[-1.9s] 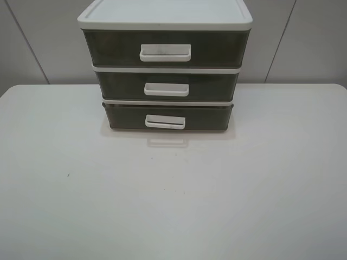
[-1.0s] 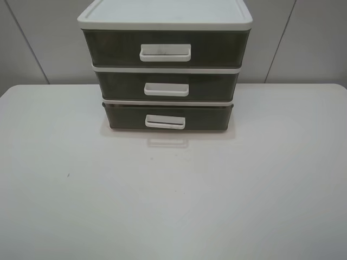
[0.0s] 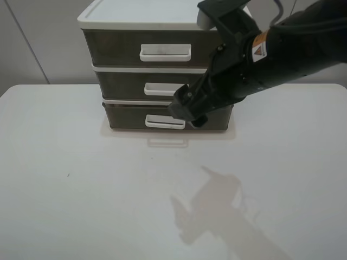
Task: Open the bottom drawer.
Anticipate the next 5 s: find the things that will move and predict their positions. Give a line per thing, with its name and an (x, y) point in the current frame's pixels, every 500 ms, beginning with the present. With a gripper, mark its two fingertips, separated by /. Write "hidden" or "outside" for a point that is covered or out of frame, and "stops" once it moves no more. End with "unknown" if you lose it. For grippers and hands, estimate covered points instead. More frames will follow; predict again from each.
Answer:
black robot gripper: (175, 117)/(169, 108) (161, 160)/(164, 117) (166, 154)/(167, 118) (170, 147)/(169, 119) (171, 141)/(169, 121) (170, 135)/(169, 122) (169, 129)/(169, 124) (169, 128)/(169, 125) (169, 129)/(169, 126) (171, 134)/(171, 130) (180, 144)/(179, 131)

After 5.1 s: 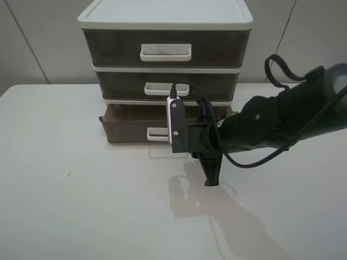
black robot gripper: (181, 145)/(181, 132) (180, 152)/(180, 134) (182, 128)/(191, 107) (275, 104)/(277, 88) outside outside outside outside outside outside outside

